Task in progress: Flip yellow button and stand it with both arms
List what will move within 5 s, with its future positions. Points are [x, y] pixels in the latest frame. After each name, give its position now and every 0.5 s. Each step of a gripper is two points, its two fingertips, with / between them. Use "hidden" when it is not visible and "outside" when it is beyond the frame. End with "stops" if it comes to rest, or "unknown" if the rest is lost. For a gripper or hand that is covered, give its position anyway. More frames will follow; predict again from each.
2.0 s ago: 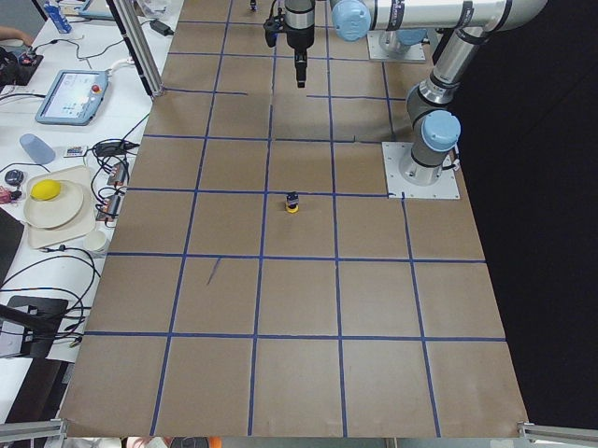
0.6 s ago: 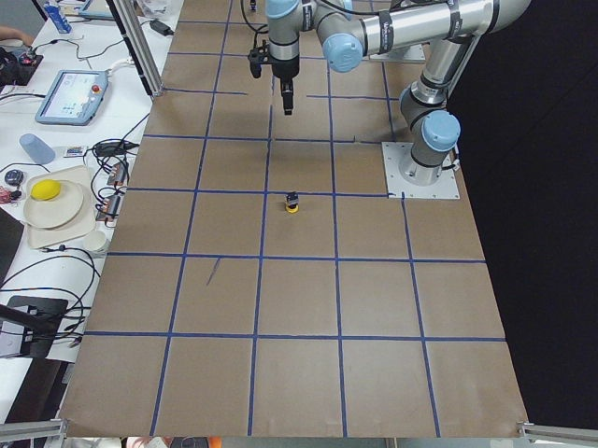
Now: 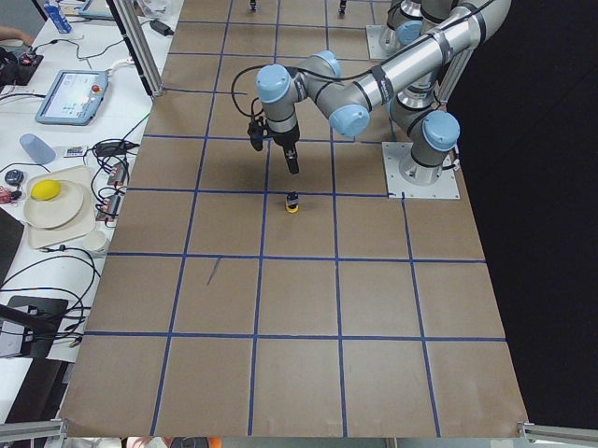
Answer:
left gripper: [294, 173]/[290, 160] [301, 196]/[292, 184] [303, 207]/[292, 194] [303, 215]/[292, 202] [301, 211]/[292, 201] [298, 206]/[292, 200] [294, 175]/[289, 171] [287, 116]/[283, 113] [280, 57]/[277, 56] [279, 24]/[275, 23] [282, 10]/[278, 10]

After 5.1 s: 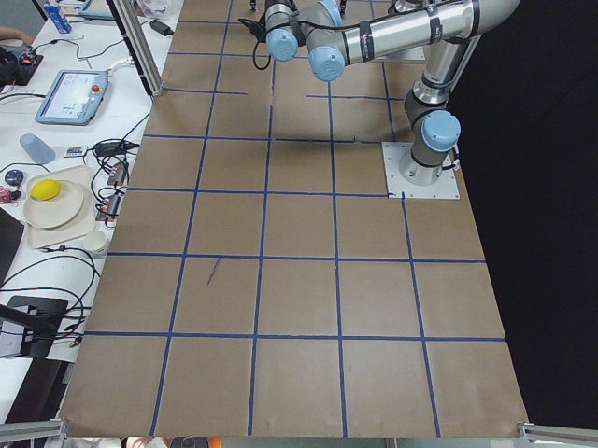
left gripper: [282, 7]/[278, 7] [284, 6]/[280, 6] [286, 4]/[282, 4] outside outside outside outside outside [302, 74]/[300, 62] [301, 88]/[300, 76] [300, 96]/[300, 84]

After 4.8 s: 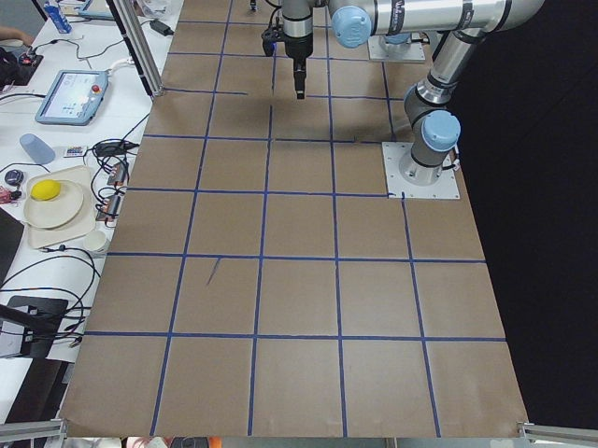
left gripper: [301, 98]/[300, 86] [300, 92]/[299, 80] [300, 89]/[300, 77] stops

